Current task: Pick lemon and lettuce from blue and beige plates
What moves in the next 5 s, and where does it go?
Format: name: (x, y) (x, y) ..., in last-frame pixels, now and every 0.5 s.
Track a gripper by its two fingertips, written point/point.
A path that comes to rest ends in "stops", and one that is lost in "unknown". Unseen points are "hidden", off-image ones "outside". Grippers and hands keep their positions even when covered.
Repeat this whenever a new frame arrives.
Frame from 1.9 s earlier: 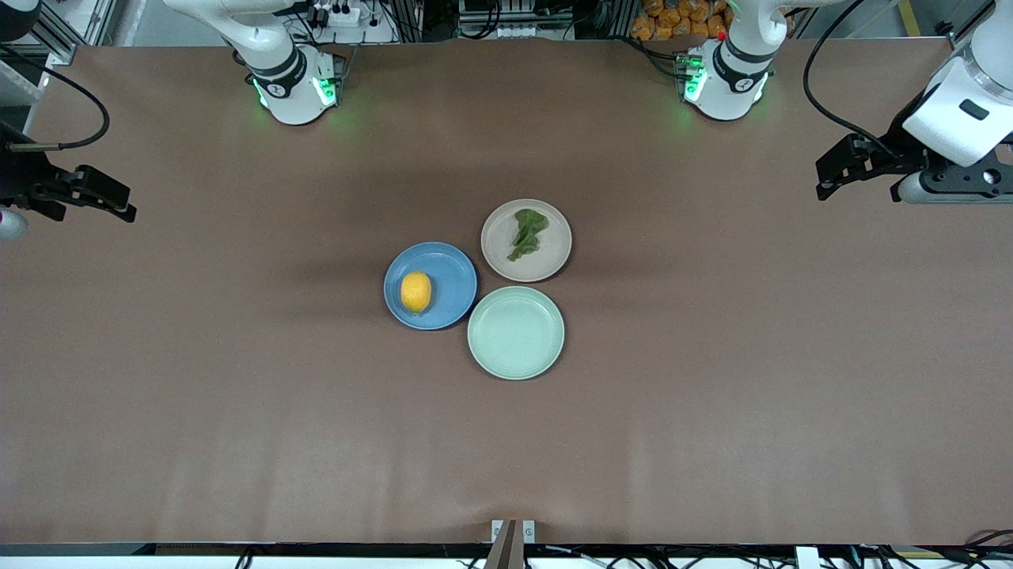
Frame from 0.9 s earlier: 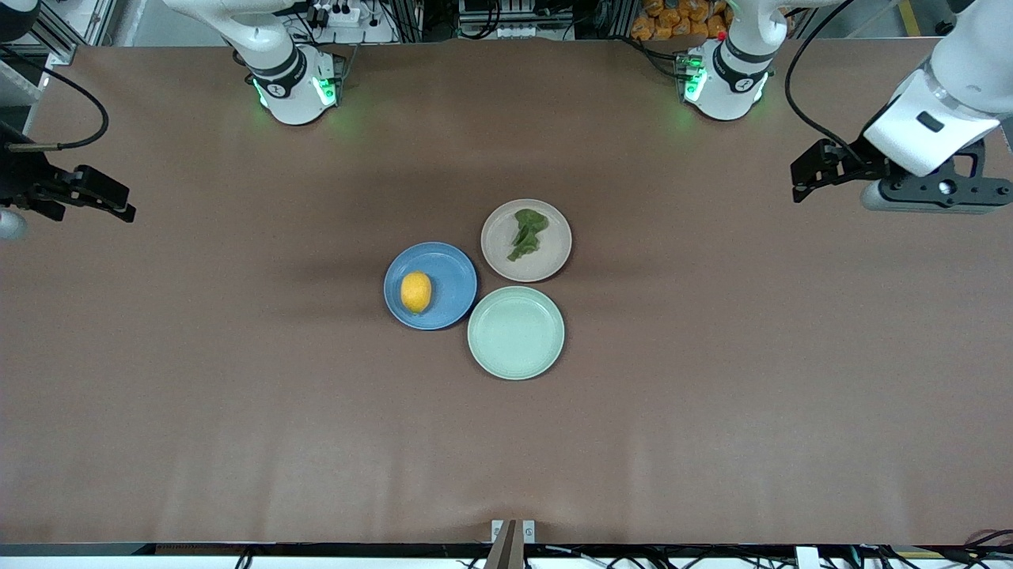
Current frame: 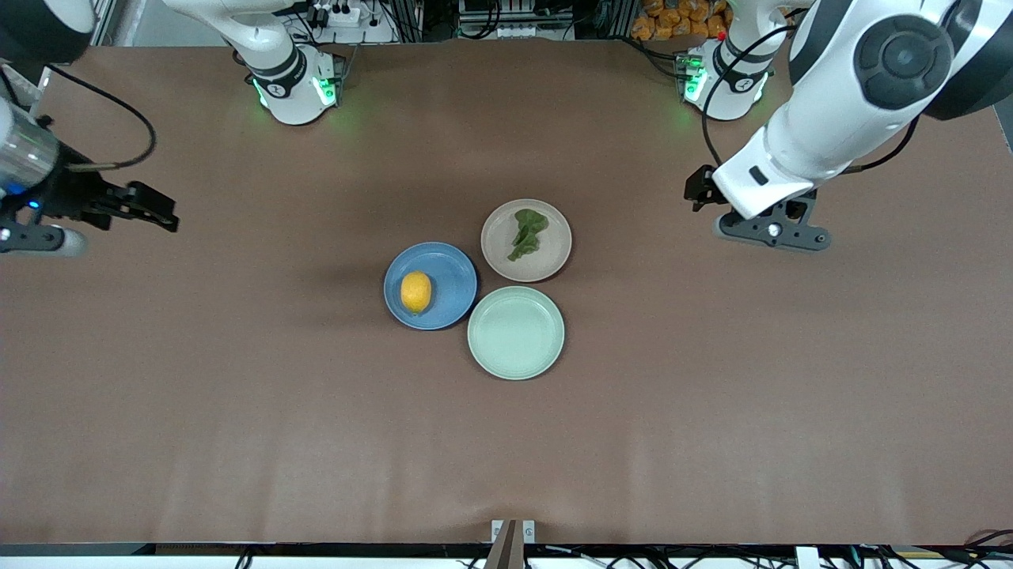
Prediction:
robot's left gripper: (697, 208)/(757, 218) (636, 227)/(688, 242) (576, 247)/(624, 256) (534, 240)/(579, 248) (523, 240)/(564, 247) (512, 228)/(551, 237) (510, 222)/(547, 231) (521, 226)/(541, 230) (526, 231)/(528, 231) (535, 247)/(537, 247) (591, 289)/(592, 289)
robot's right gripper: (113, 224)/(175, 226) (179, 242)/(236, 248) (283, 263)/(333, 274) (326, 277)/(372, 289) (364, 283)/(407, 293) (377, 288)/(419, 297) (386, 289)/(426, 297) (391, 290)/(431, 298) (397, 291)/(436, 299) (401, 294)/(436, 301) (406, 295)/(430, 300)

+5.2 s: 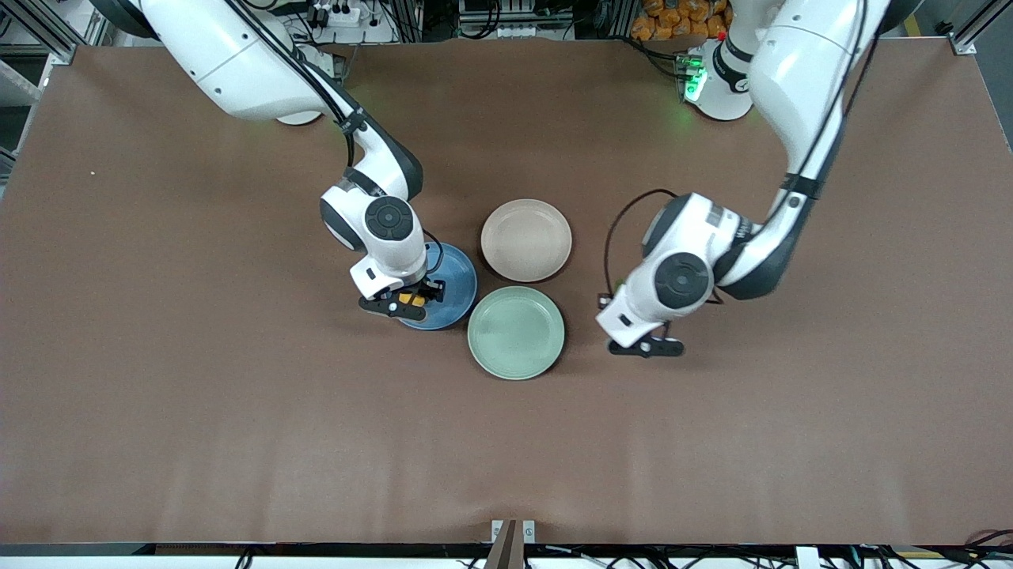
yellow lemon: (410, 292) (369, 298) (326, 298) (281, 296) (237, 293) (240, 289) (251, 289) stops
green lettuce leaf: hidden (696, 346) (692, 342) (686, 337) (680, 331) stops
robot's left gripper: (625, 308)/(627, 308) (696, 333)/(697, 333) (692, 331)/(704, 333) (679, 329)/(721, 337) (685, 324)/(732, 331) (701, 316)/(749, 321) (707, 295)/(756, 299) (717, 272)/(766, 277) (726, 257)/(777, 262) (761, 264)/(820, 270) (787, 231)/(852, 237)
robot's right gripper: (400, 295)/(425, 300) (367, 294)/(394, 298) (294, 310)/(322, 311) (228, 305)/(257, 303) (218, 298)/(245, 294) (235, 293)/(260, 288) (245, 296)/(269, 292) (247, 296)/(273, 294) (240, 297)/(279, 293) (229, 295)/(269, 292) (208, 293)/(251, 291)

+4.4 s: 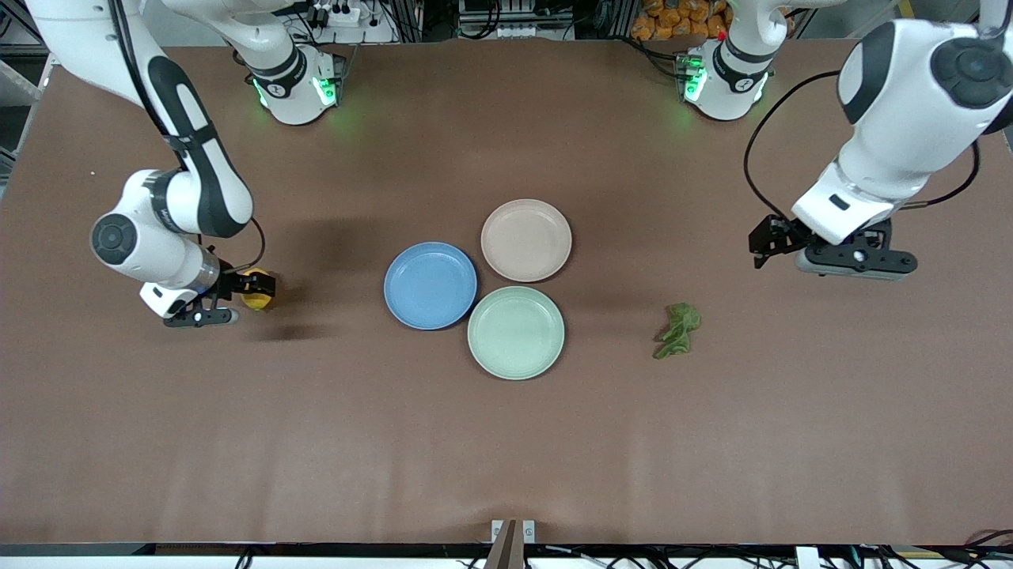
robot's left gripper: (757, 266)/(816, 272) (784, 234)/(848, 240) (805, 217)/(873, 221) (811, 209)/(880, 213) stops
robot's right gripper: (231, 296)/(271, 292) (211, 294)/(253, 291) (176, 285)/(221, 282) (111, 261)/(165, 257) (54, 246)/(117, 242) (13, 230)/(80, 229) (12, 226)/(82, 227) (19, 227)/(91, 227) (20, 223)/(91, 224) (41, 214)/(110, 214) (47, 214)/(114, 213)

